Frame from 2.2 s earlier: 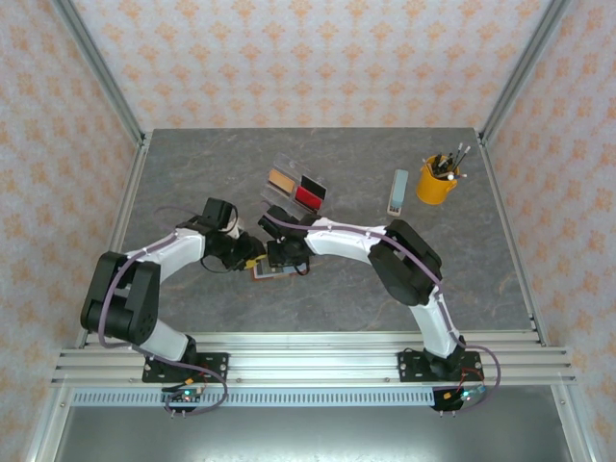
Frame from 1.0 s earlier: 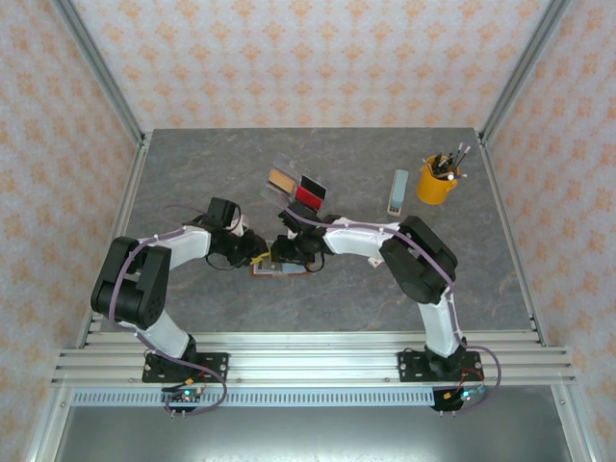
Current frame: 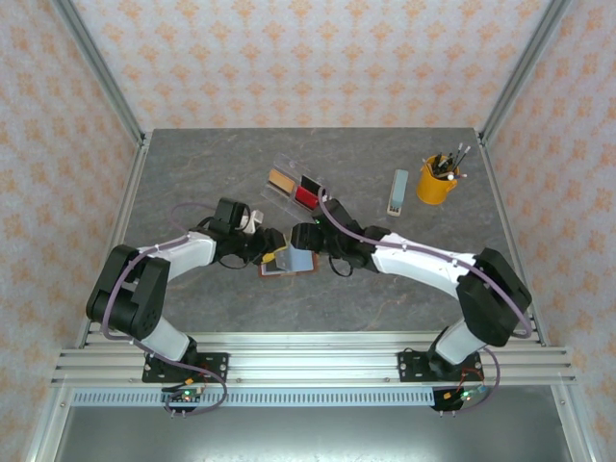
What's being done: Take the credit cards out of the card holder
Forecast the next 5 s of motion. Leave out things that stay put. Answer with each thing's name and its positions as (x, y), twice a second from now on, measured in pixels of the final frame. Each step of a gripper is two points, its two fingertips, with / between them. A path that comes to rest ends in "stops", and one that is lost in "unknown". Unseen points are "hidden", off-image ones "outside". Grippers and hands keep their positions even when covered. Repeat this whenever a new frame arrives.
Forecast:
robot's left gripper: (278, 254)/(287, 246) (294, 249)/(304, 241) (285, 239)/(294, 232) (278, 252)/(284, 248) (283, 250)/(289, 246) (286, 251)/(292, 247) (292, 248)/(296, 246) (288, 251)/(293, 247) (289, 250)/(294, 247) stops
robot's right gripper: (297, 235)/(318, 238) (313, 233)/(335, 236) (308, 233)/(324, 233) (304, 251)/(307, 251) (306, 248)/(308, 248) (306, 249)/(309, 249) (304, 249)/(308, 249) (313, 246)/(321, 247) (315, 250)/(321, 250) stops

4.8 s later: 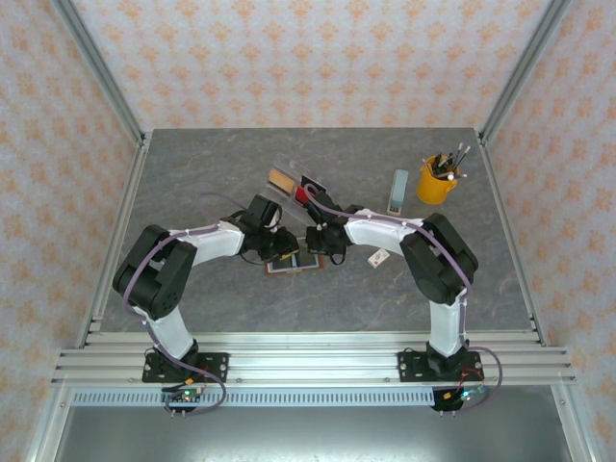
black credit card: (306, 253) (304, 253) (303, 252) (292, 252) (273, 246) (283, 219) (294, 205) (294, 204) (301, 195) (309, 186) (312, 184)
robot's left gripper: (292, 253)/(297, 250) (292, 253)/(297, 251) (296, 252)/(298, 250) (286, 249)/(287, 248) (269, 243)/(269, 243) (275, 219)/(275, 218) (284, 204)/(284, 204) (278, 213)/(283, 207) (217, 223)/(249, 211) (197, 231)/(233, 221) (197, 231)/(233, 222)
robot's right gripper: (313, 249)/(317, 250) (312, 250)/(316, 250) (312, 250)/(316, 250) (309, 249)/(315, 250) (300, 243)/(310, 245) (297, 215)/(312, 227) (293, 197)/(299, 209) (299, 202)/(299, 203) (320, 184)/(320, 184) (316, 172)/(316, 172) (317, 180)/(317, 180)

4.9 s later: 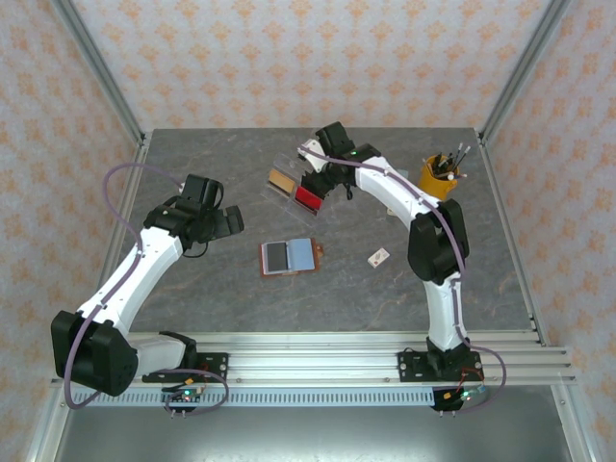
robot's left gripper: (197, 231)/(233, 222) (198, 231)/(233, 222) (198, 231)/(234, 222) (202, 232)/(237, 223) (210, 241)/(243, 229) (235, 251)/(258, 238) (261, 257)/(272, 251) (263, 257)/(268, 254) stops
robot's right gripper: (318, 181)/(318, 181) (315, 180)/(315, 179) (313, 182)/(316, 179) (314, 179)/(325, 173) (292, 222)/(307, 220) (285, 246)/(295, 249) (284, 250)/(291, 252) (283, 251)/(288, 253) (281, 252)/(287, 254) stops

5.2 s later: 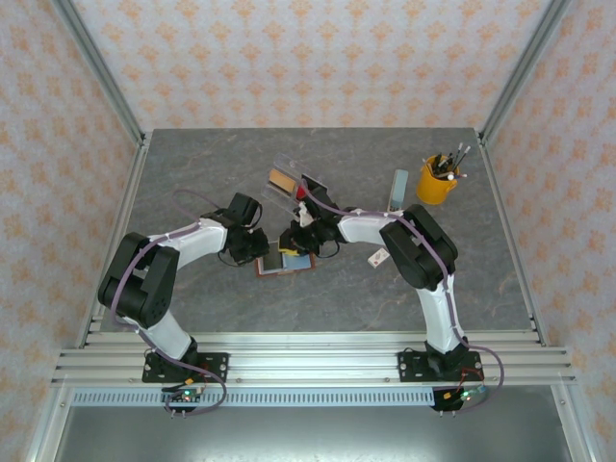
black credit card: (272, 256) (271, 256) (271, 256) (271, 256) (271, 256) (271, 256) (272, 255) (277, 254) (278, 254) (279, 253) (288, 251)

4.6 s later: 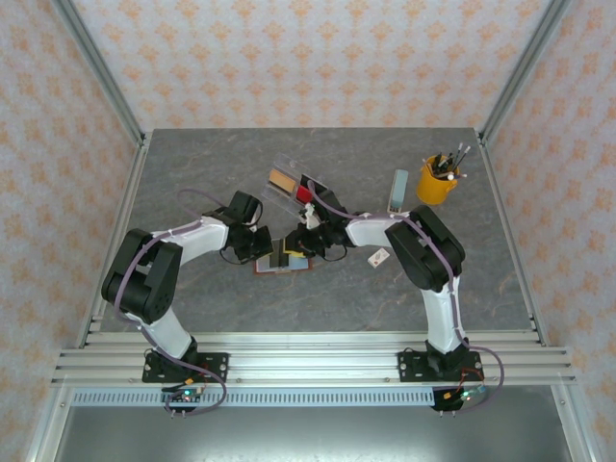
black credit card: (279, 253) (291, 250) (298, 236) (295, 219) (296, 207) (294, 199) (292, 198) (305, 186) (311, 182) stops
robot's left gripper: (268, 253)/(270, 252) (266, 253)/(270, 251) (266, 236)/(281, 227) (287, 215)/(297, 205) (292, 202)/(292, 201) (287, 193)/(288, 193) (278, 202)/(281, 198) (234, 242)/(258, 224) (223, 247)/(251, 229) (228, 248)/(255, 230) (229, 248)/(256, 230)
robot's right gripper: (284, 251)/(288, 253) (292, 250)/(292, 250) (304, 234)/(304, 234) (300, 216)/(300, 216) (304, 205)/(304, 205) (291, 196)/(293, 201) (292, 201)/(292, 201) (313, 182)/(313, 182) (314, 181)/(314, 181) (314, 181)/(314, 181) (313, 180)/(317, 176)

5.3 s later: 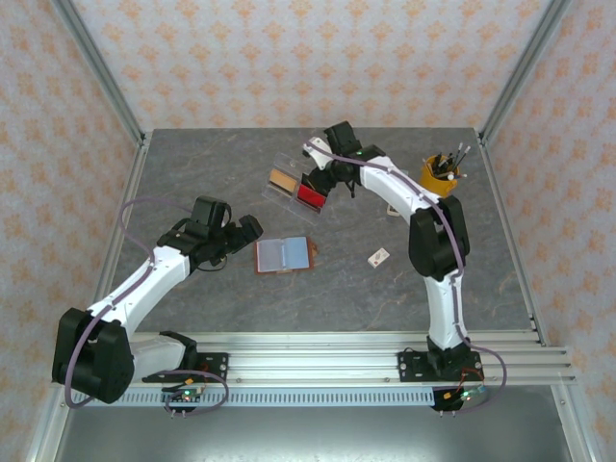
robot's left gripper: (229, 249)/(256, 231) (220, 254)/(249, 237) (205, 256)/(234, 237) (216, 257)/(244, 239) (240, 250)/(253, 241) (256, 257)/(265, 251) (258, 258)/(264, 253) (259, 250)/(263, 247) (267, 253)/(272, 249) (284, 248)/(290, 242) (295, 249)/(303, 242)
robot's right gripper: (313, 181)/(319, 176) (310, 201)/(326, 197) (278, 253)/(296, 247) (278, 255)/(296, 250) (282, 255)/(295, 251) (284, 254)/(296, 251) (285, 253)/(294, 250) (285, 253)/(294, 251) (281, 253)/(292, 251) (291, 235)/(306, 235) (301, 226)/(316, 226)

